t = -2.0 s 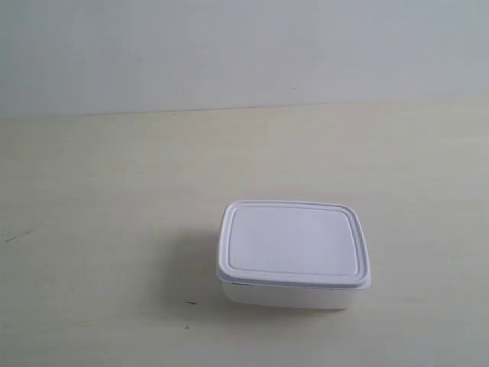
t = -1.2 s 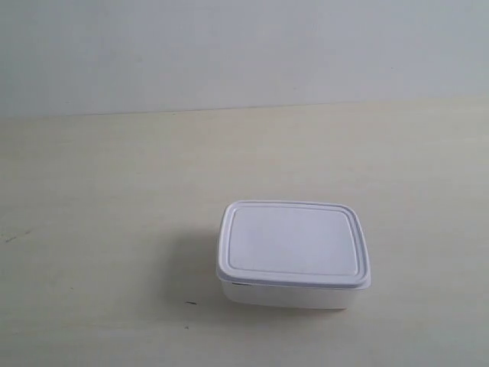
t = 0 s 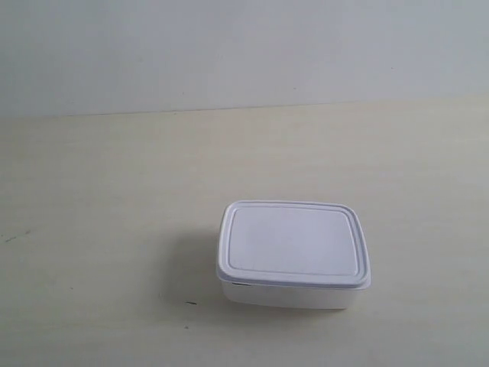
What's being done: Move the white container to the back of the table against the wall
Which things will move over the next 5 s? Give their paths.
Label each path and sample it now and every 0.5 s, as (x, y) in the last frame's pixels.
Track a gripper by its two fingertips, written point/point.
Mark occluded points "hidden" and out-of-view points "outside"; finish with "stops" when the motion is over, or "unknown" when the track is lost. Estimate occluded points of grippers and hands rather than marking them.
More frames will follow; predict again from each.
white lidded container: (293, 255) (293, 255) (293, 255) (293, 255) (293, 255) (294, 254) (295, 249) (296, 235) (297, 228) (301, 220) (303, 213)
robot's left gripper: outside outside outside (148, 241)/(149, 241) (213, 310)/(215, 311) (233, 310)/(234, 310) (241, 299)/(243, 300) (245, 275)/(246, 276) (239, 270)/(241, 271) (246, 256)/(247, 257) (252, 252)/(253, 253)
robot's right gripper: outside outside (483, 155)/(484, 155) (400, 222)/(401, 222) (359, 288)/(360, 288) (339, 307)/(340, 307) (327, 293)/(328, 293) (331, 283)/(332, 283) (335, 267)/(336, 267) (330, 252)/(331, 252) (327, 257)/(328, 257)

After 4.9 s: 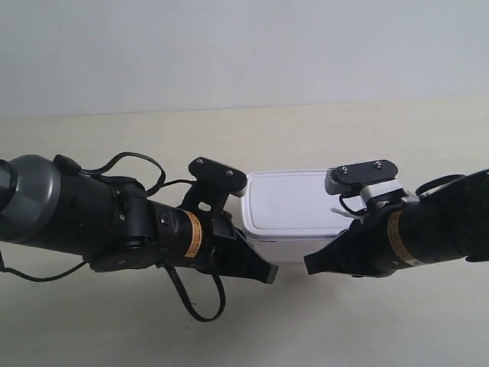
white lidded container: (303, 215) (303, 205) (301, 192) (298, 180) (296, 167) (294, 155) (295, 147) (295, 137) (293, 128) (293, 117) (294, 113)
robot's left gripper: (251, 254)/(252, 254) (253, 238)/(254, 239) (238, 230)/(239, 230) (219, 237)/(221, 238) (218, 286)/(219, 286) (203, 319)/(204, 320) (179, 325)/(181, 326) (157, 335)/(158, 336) (145, 336)/(147, 337) (100, 346)/(101, 347) (77, 340)/(78, 342)
robot's right gripper: (328, 259)/(329, 258) (320, 243)/(321, 242) (309, 233)/(310, 233) (296, 217)/(297, 217) (297, 202)/(298, 202) (289, 177)/(290, 177) (295, 173)/(296, 173) (293, 165)/(294, 165) (294, 151)/(295, 151) (294, 144)/(294, 144) (301, 137)/(302, 137)

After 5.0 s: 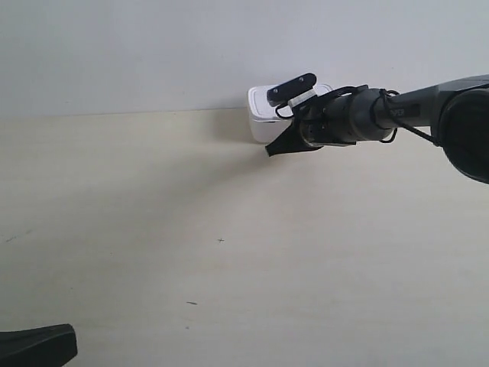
robot's left gripper: (77, 340)/(78, 342) (48, 322)/(49, 323) (33, 313)/(34, 315) (33, 313)/(34, 315) (33, 313)/(34, 315) (33, 313)/(34, 315) (33, 313)/(33, 314) outside outside outside outside
robot's right gripper: (301, 137)/(302, 137) (293, 137)/(294, 136) (288, 133)/(289, 133) (286, 135)/(287, 135) (277, 134)/(278, 134) (288, 129)/(289, 128) (280, 115)/(281, 115) (335, 47)/(336, 47) (419, 64)/(420, 64) outside outside

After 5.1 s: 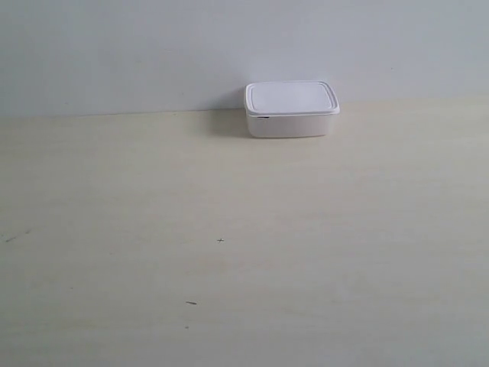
robot's left gripper: outside outside outside outside (7, 351)/(8, 353) (6, 352)/(7, 354) outside outside stops

